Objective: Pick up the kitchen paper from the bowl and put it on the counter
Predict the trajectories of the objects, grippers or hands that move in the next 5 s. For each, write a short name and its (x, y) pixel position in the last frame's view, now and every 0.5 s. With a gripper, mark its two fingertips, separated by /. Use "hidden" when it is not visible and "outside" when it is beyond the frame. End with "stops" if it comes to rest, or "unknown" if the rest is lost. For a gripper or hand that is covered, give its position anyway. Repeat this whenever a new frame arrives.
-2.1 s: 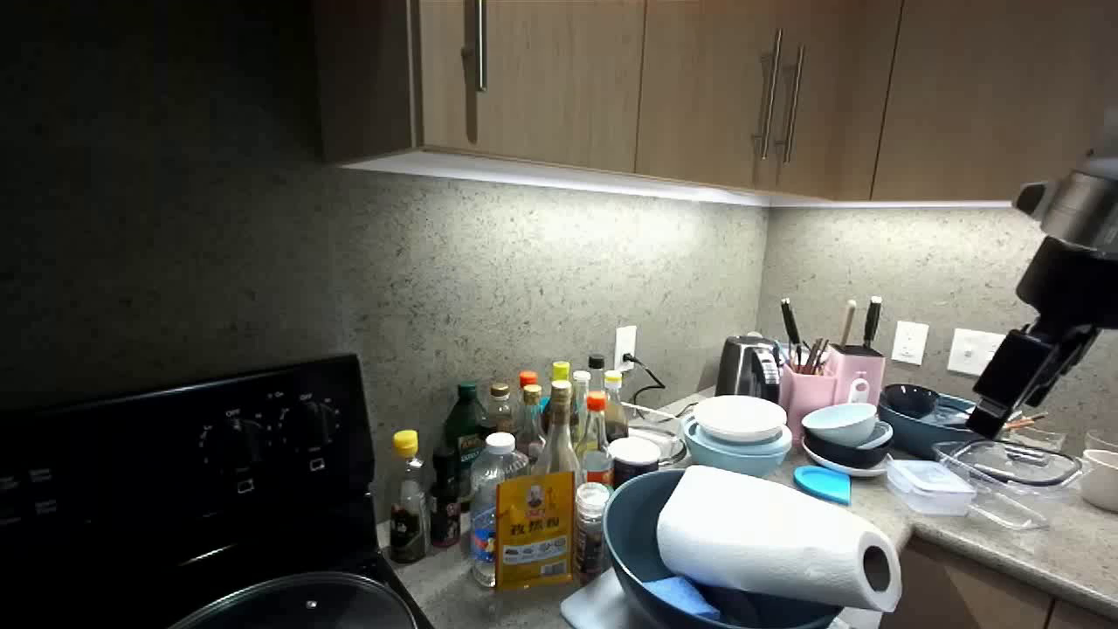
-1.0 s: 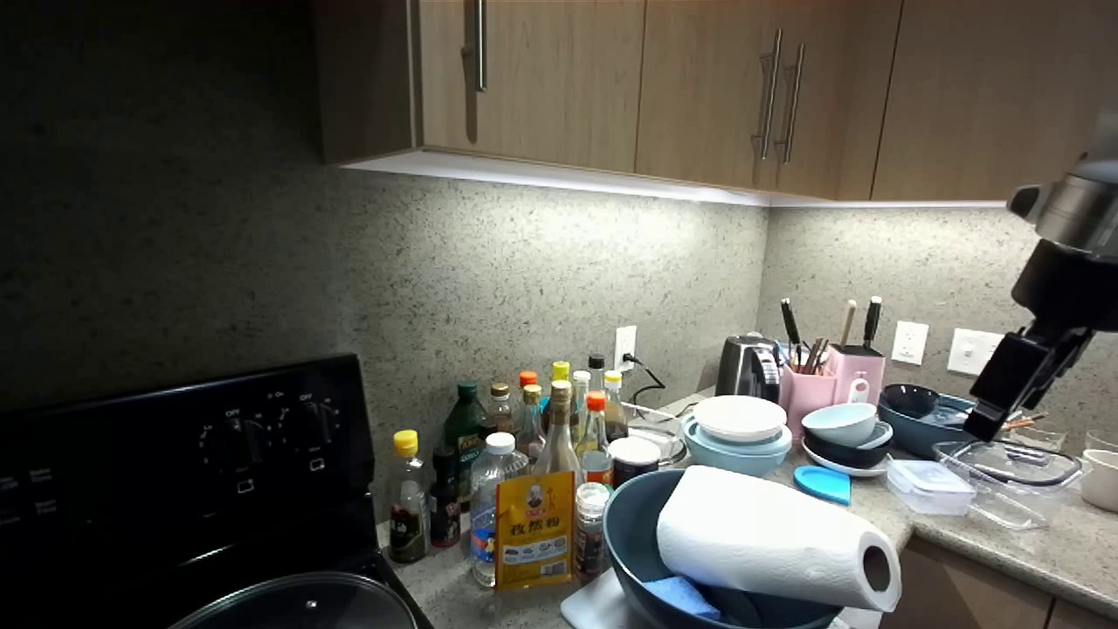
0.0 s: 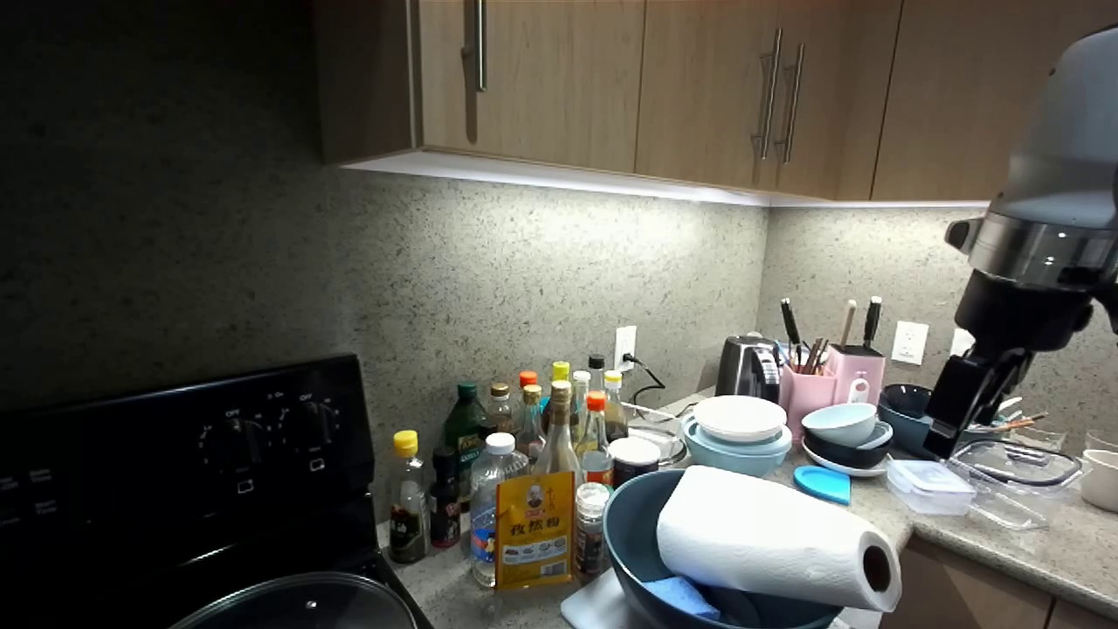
gripper: (975, 422)/(937, 452) (931, 435)/(896, 467) (900, 400)/(863, 435) (834, 318)/(779, 344) (833, 314)/(777, 340) (842, 338)/(784, 360) (836, 414)/(776, 429) (823, 427)/(764, 441) (810, 449)/(748, 461) (804, 506)/(734, 511) (815, 527)/(737, 525)

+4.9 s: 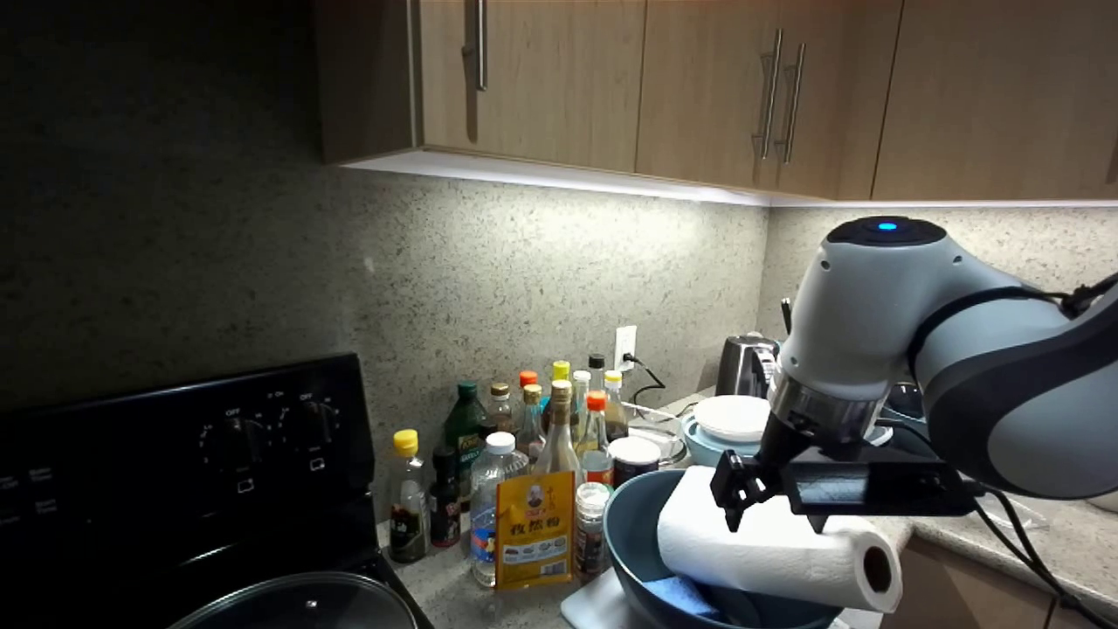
gripper: (810, 525)/(734, 525) (834, 537)/(749, 534) (854, 564)/(759, 557) (858, 565)/(762, 557) (858, 579)/(763, 566) (879, 604)/(781, 590) (883, 547)/(798, 547) (875, 526)/(795, 530) (874, 528)/(793, 531) (847, 547)/(766, 541) (831, 573)/(748, 563)

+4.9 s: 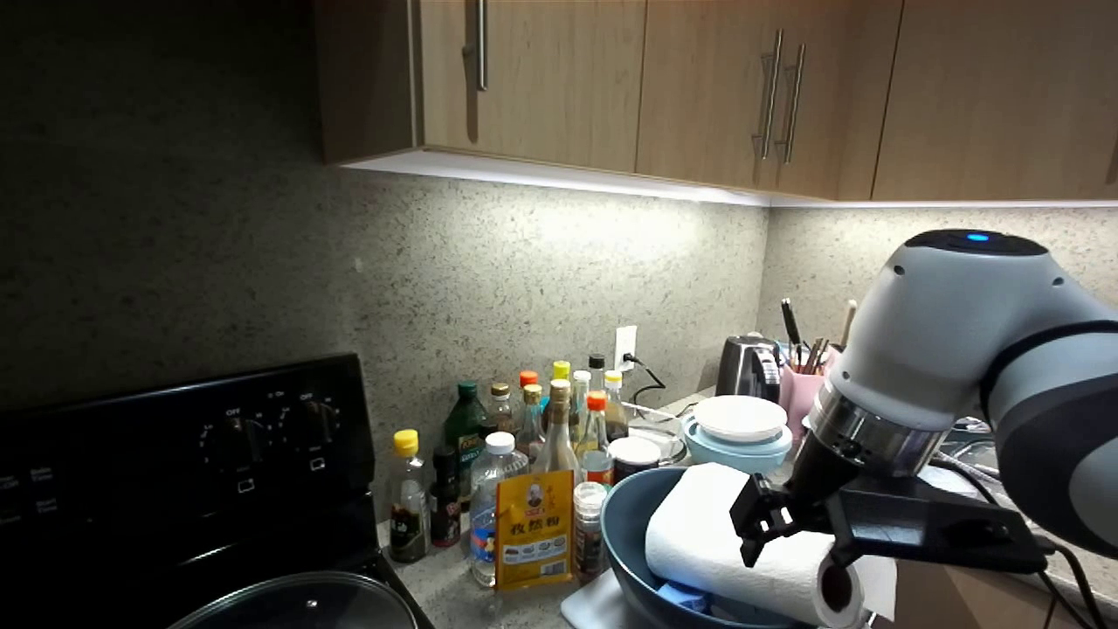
gripper: (832, 569)/(750, 559) (828, 570)/(746, 560) (820, 557)/(739, 550) (812, 554)/(729, 549) (814, 571)/(730, 568) (818, 594)/(732, 595) (818, 592)/(732, 591) (817, 594)/(731, 591) (831, 602)/(744, 593) (844, 588)/(759, 579) (829, 592)/(747, 586)

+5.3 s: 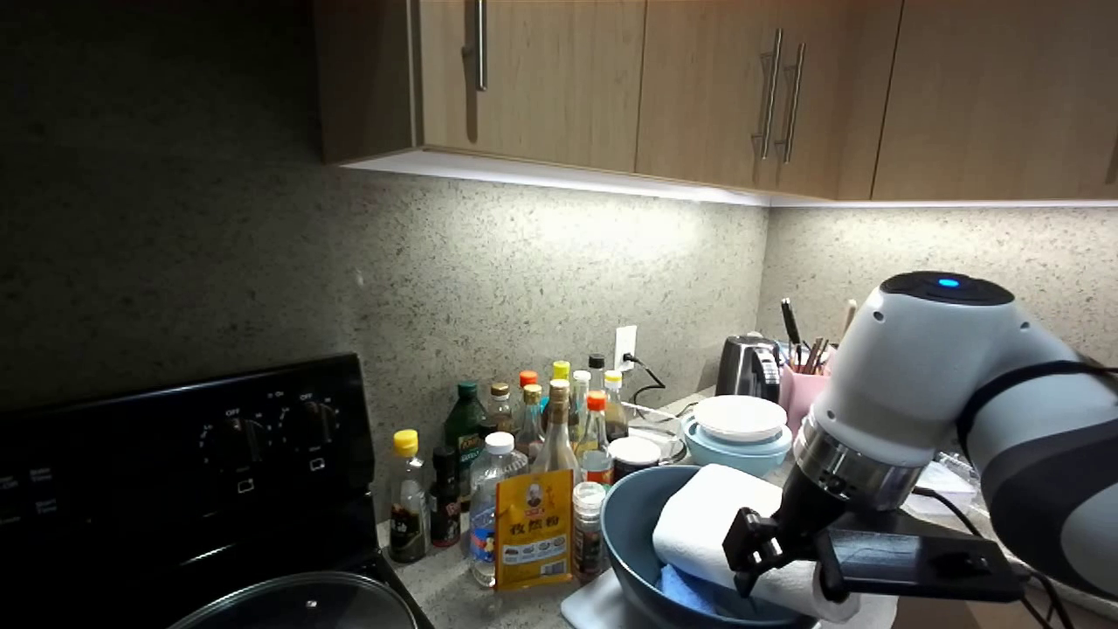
white kitchen paper roll: (756, 543) (745, 538) (745, 530) (757, 512) (788, 501) (843, 498) (842, 505) (760, 532) (711, 549) stops
gripper: (818, 595)/(743, 590) (793, 591)/(757, 588) (778, 579)/(766, 578) (792, 531)/(782, 532) (805, 515)/(794, 516) (867, 519)/(855, 519) (916, 505)/(889, 506) (931, 483)/(864, 489) (936, 483)/(840, 492) stops

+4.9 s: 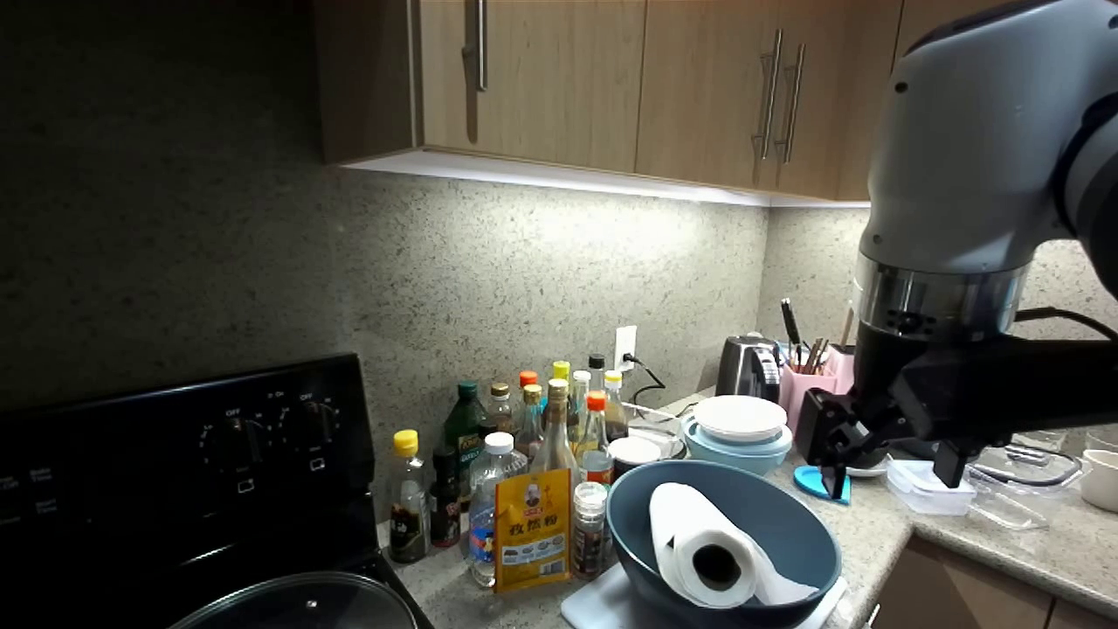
gripper: (940, 479)/(836, 489) (1009, 547)/(897, 567) (1072, 575)/(955, 605) (1049, 535)/(950, 576) (966, 515)/(886, 559) (905, 504)/(835, 550) (852, 502)/(788, 551) (839, 521)/(777, 570) (818, 511)/(758, 561) (811, 488)/(752, 541) (811, 488)/(752, 541)

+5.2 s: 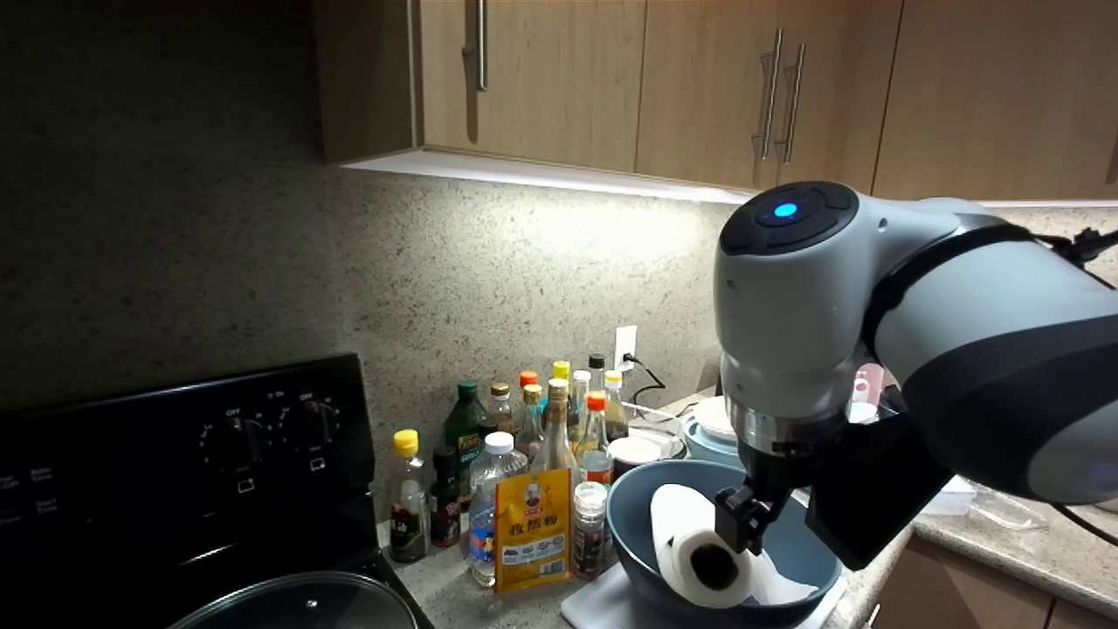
white kitchen paper roll: (711, 549) (709, 547) (688, 539) stops
gripper: (811, 489)/(752, 542) (805, 506)/(748, 559) (778, 502)/(721, 554) (748, 490)/(691, 543) (748, 499)/(692, 557) (792, 538)/(736, 599) (788, 515)/(735, 572) (779, 510)/(724, 566) (775, 507)/(721, 567) (761, 502)/(705, 561) (764, 508)/(709, 565)

